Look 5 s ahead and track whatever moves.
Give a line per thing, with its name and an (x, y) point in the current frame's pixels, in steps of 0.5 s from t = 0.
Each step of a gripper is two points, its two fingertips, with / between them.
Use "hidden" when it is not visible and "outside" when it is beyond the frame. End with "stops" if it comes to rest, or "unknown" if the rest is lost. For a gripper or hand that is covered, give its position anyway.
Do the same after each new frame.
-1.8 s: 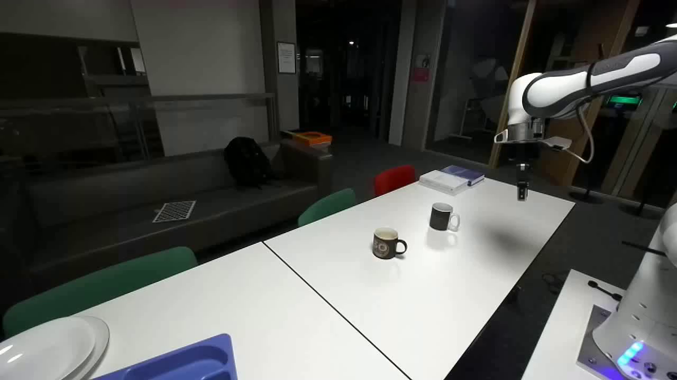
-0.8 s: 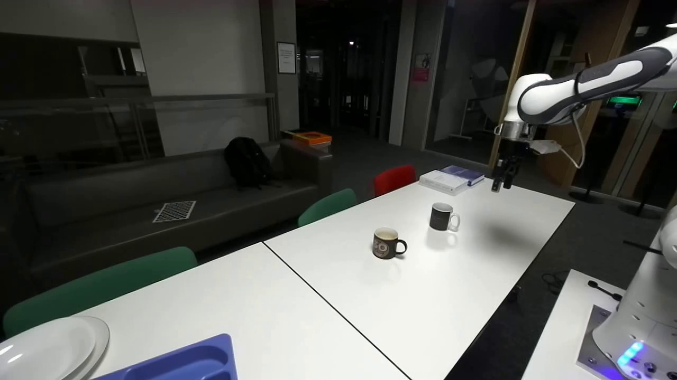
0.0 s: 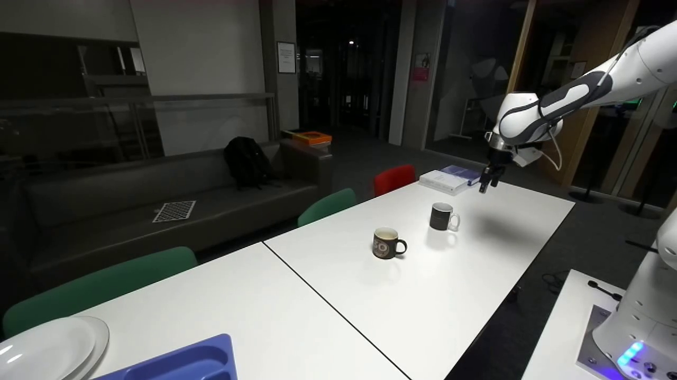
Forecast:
gripper: (493, 186)/(482, 193) (485, 176)/(474, 185) (477, 176)/(469, 187) (466, 185)/(462, 197) (463, 188)/(460, 200) (462, 190)/(459, 203) (460, 195)/(457, 207) (463, 198)/(460, 210) (464, 203)/(459, 214) (461, 206)/(455, 216) (460, 207)/(454, 217)

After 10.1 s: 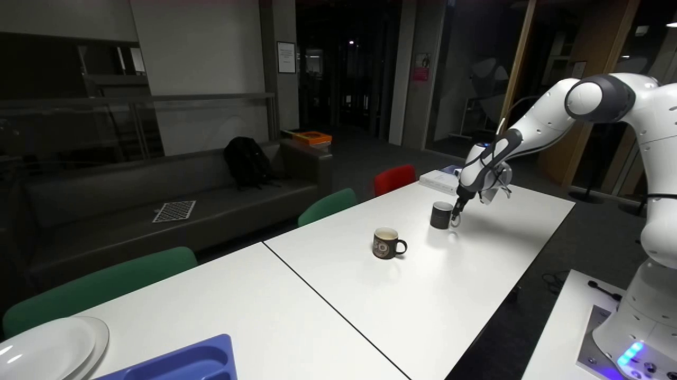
black mug with white handle: (443, 215) (443, 215) (443, 215) (443, 215) (442, 214) (443, 215) (447, 215) (450, 212) (445, 209) (440, 200) (434, 191)
gripper: (460, 211)/(453, 220) (460, 210)/(454, 219) (460, 208)/(454, 216) (458, 210)/(454, 216) (455, 213)/(453, 215) (455, 213)/(453, 215) (460, 213)/(459, 216) (462, 210)/(461, 212) (458, 208)/(456, 210) (454, 198)/(453, 200) (447, 188)/(446, 190)

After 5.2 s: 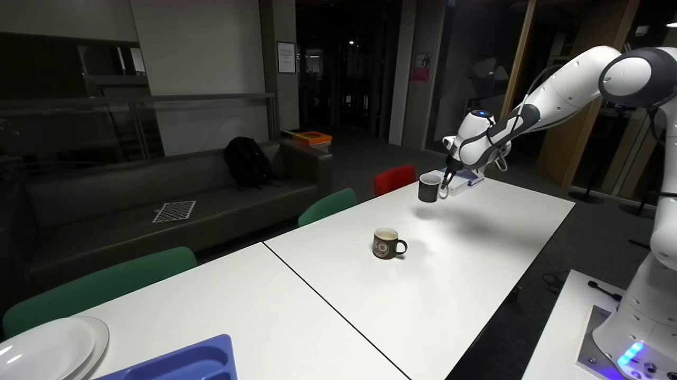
black mug with white handle: (431, 188) (422, 185) (414, 184) (405, 184) (398, 186) (396, 189) (396, 193) (396, 196) (394, 193) (388, 191) (386, 191)
gripper: (443, 185)/(442, 188) (434, 182)/(433, 185) (426, 181)/(425, 184) (417, 180)/(416, 184) (409, 183)/(409, 186) (407, 183)/(407, 187) (407, 184)/(407, 187) (408, 191)/(408, 195) (406, 188)/(406, 191) (400, 186)/(400, 190) (398, 185)/(399, 189)

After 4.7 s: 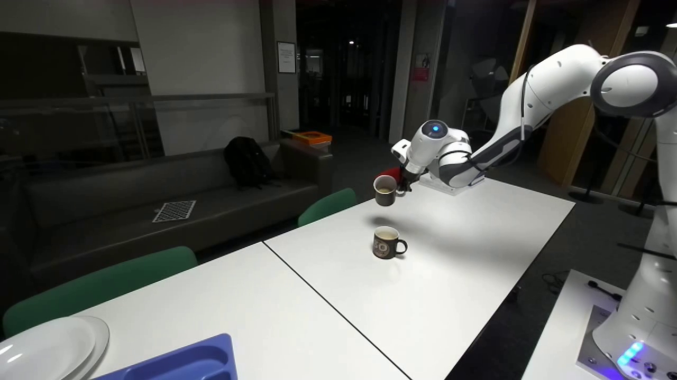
black mug with white handle: (386, 191) (386, 191) (383, 192) (379, 195) (379, 198) (380, 199) (381, 201) (381, 202) stops
gripper: (398, 185)/(399, 190) (398, 185)/(399, 190) (395, 186)/(396, 191) (391, 188)/(392, 193) (389, 192)/(391, 197) (392, 193)/(393, 197) (392, 193)/(394, 197) (391, 194)/(394, 198) (393, 193)/(396, 197) (392, 194)/(395, 198) (388, 196)/(391, 200)

